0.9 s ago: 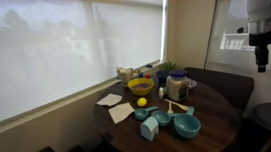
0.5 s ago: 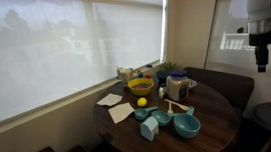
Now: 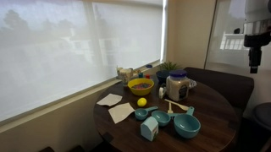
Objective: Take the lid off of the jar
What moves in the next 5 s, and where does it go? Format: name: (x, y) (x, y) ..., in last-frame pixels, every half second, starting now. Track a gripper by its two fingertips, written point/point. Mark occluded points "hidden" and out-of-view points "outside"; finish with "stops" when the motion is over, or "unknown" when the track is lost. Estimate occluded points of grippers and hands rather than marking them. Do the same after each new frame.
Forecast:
gripper: (253, 66)/(254, 73) (228, 72)/(225, 76) (228, 72)/(225, 76) (214, 73)/(211, 72) (203, 75)/(201, 71) (192, 72)/(190, 67) (187, 74)/(183, 67) (183, 75)/(179, 67) (181, 75)/(178, 70) (180, 75)/(178, 71) (179, 73)/(178, 71)

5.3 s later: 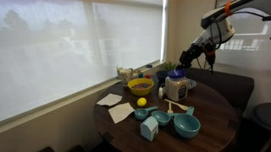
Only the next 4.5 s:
purple jar lid: (177, 73) (176, 71) (174, 69) (171, 69) (160, 79) hidden hidden hidden hidden hidden
gripper: (179, 72)/(178, 70) (178, 71)/(177, 69) (174, 67)/(174, 65) (177, 61)/(176, 59) (182, 55)/(182, 52) (183, 56)/(183, 50) (188, 58)/(186, 49) (190, 49)/(186, 43) (193, 40)/(186, 41) (198, 39)/(189, 43)

